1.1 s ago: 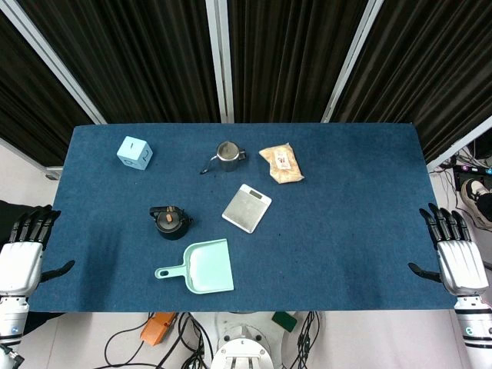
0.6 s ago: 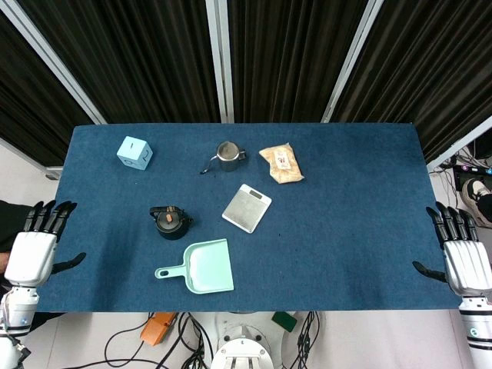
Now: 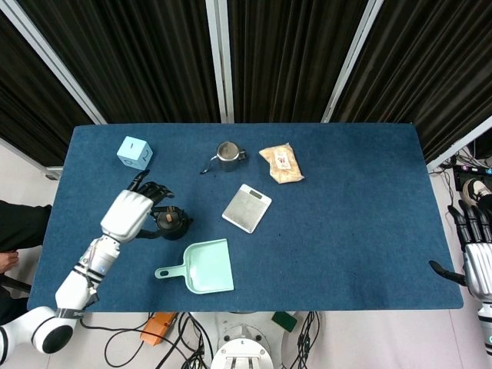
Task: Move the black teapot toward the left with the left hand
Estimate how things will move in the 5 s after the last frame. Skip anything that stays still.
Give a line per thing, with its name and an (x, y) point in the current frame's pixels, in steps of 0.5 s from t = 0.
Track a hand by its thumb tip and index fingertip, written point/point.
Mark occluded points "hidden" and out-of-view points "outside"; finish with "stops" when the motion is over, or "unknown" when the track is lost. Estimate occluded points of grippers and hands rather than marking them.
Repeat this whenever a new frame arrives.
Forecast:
black teapot: (171, 222) (171, 222) (171, 222) (171, 222) (175, 223) (175, 222) (171, 218) (158, 210) (151, 208) (145, 208) (138, 205)
left robot hand: (161, 233)/(174, 195) (171, 228)/(184, 196) (170, 226)/(178, 206) (168, 224)/(173, 210) (173, 225)/(179, 217) (175, 225)/(181, 217) (168, 216)/(172, 209) (156, 208)/(158, 202) (148, 206)/(150, 199) (143, 206)/(145, 199) (137, 204)/(139, 198)

